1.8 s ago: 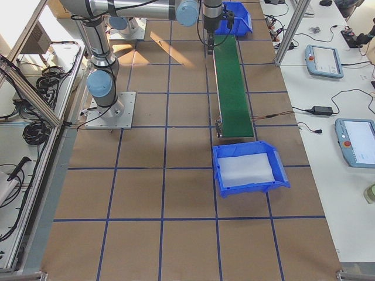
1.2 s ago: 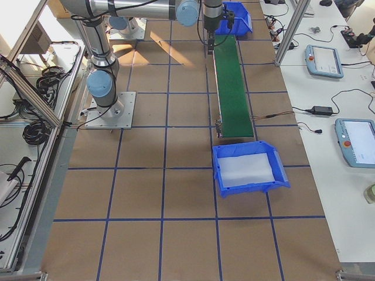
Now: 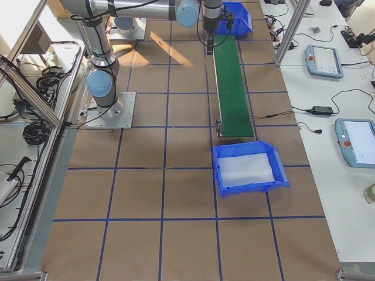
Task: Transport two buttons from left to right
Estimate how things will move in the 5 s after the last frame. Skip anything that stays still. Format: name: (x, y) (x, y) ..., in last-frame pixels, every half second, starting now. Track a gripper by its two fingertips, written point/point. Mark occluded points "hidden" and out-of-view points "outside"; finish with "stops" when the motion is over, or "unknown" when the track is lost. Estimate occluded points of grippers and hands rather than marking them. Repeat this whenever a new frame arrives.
robot's left gripper: outside/(219, 2) (223, 6)/(222, 13) (222, 13)/(222, 19) (221, 17)/(221, 23) (220, 21)/(220, 23) (223, 16)/(223, 19) (223, 5)/(223, 8) (228, 16)/(228, 19) (230, 23)/(231, 26) stops

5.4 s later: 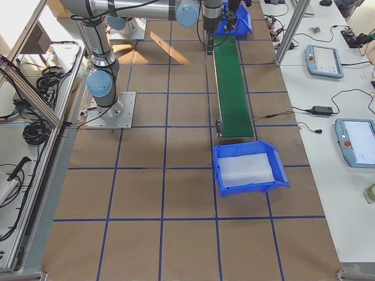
red-capped push button: (229, 28) (228, 32) (226, 36) (226, 38) (226, 40) (226, 41) (226, 43) (226, 44) (226, 46) stops
robot's left gripper: (231, 26)/(231, 29) (231, 28)/(231, 32) (228, 33)/(228, 37) (226, 36)/(226, 40) (226, 32)/(227, 39) (228, 23)/(229, 30) (227, 2)/(231, 8) (231, 2)/(235, 8) (234, 13)/(238, 19) (235, 18)/(238, 24) (235, 23)/(237, 28)

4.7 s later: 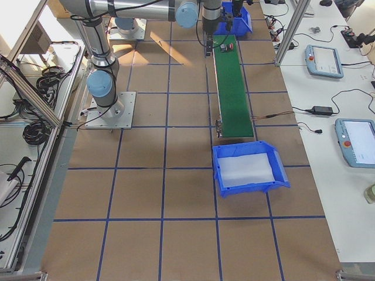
red-capped push button: (227, 47) (227, 49) (227, 50) (227, 52) (227, 53) (228, 54) (228, 56) (228, 58) (228, 59) stops
yellow-capped push button: hidden hidden hidden hidden (230, 22) (229, 28) (227, 36) (227, 38) (227, 39) (227, 41) (227, 42)
robot's left gripper: (235, 21)/(238, 26) (235, 23)/(237, 27) (234, 9)/(235, 12) (230, 5)/(231, 8) (229, 20)/(230, 23) (224, 32)/(225, 36) (225, 36)/(227, 40) (224, 28)/(226, 35) (214, 10)/(217, 18) outside/(208, 6) outside/(200, 3)

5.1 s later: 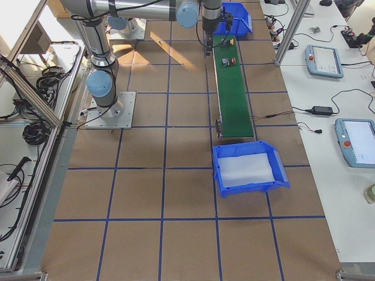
red-capped push button: (229, 62) (229, 63) (229, 65) (229, 66) (229, 68) (230, 69) (230, 71) (230, 73) (231, 74) (231, 76) (231, 77)
yellow-capped push button: (227, 43) (228, 44) (228, 45) (228, 46) (228, 48) (228, 49) (229, 50) (229, 52) (229, 53) (229, 55) (229, 56)

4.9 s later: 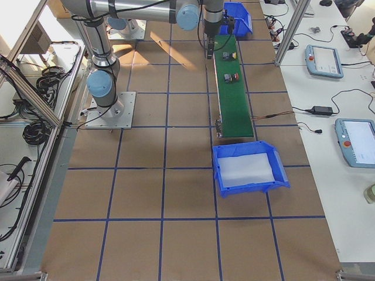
red-capped push button: (231, 77) (232, 79) (232, 81) (232, 82) (232, 84) (233, 85) (233, 87) (233, 89) (233, 90) (234, 92) (234, 94)
robot's right gripper: (210, 47)/(209, 58) (210, 47)/(210, 59) (218, 50)/(217, 62) (227, 61)/(226, 74) (234, 72)/(233, 85) (236, 79)/(235, 92) (236, 81)/(235, 93) (236, 82)/(236, 94) (237, 83)/(236, 96) (235, 83)/(235, 96) (234, 83)/(234, 95)

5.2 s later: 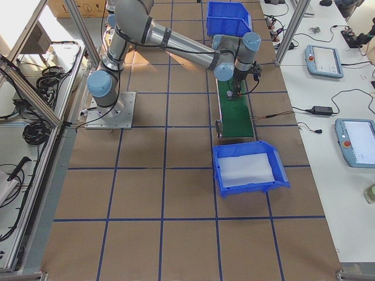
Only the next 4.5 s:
red-capped push button: (234, 94) (235, 96) (235, 98) (235, 103) (233, 111) (234, 124) (240, 144) (241, 156) (238, 163) (236, 171)
robot's right gripper: (233, 85)/(234, 97) (230, 90)/(230, 100) (229, 94)/(230, 101) (232, 100)/(232, 106) (228, 109)/(228, 115) (226, 123)/(227, 130) (232, 143)/(235, 150) (236, 163)/(238, 171) (232, 168)/(235, 177) (234, 153)/(240, 171)

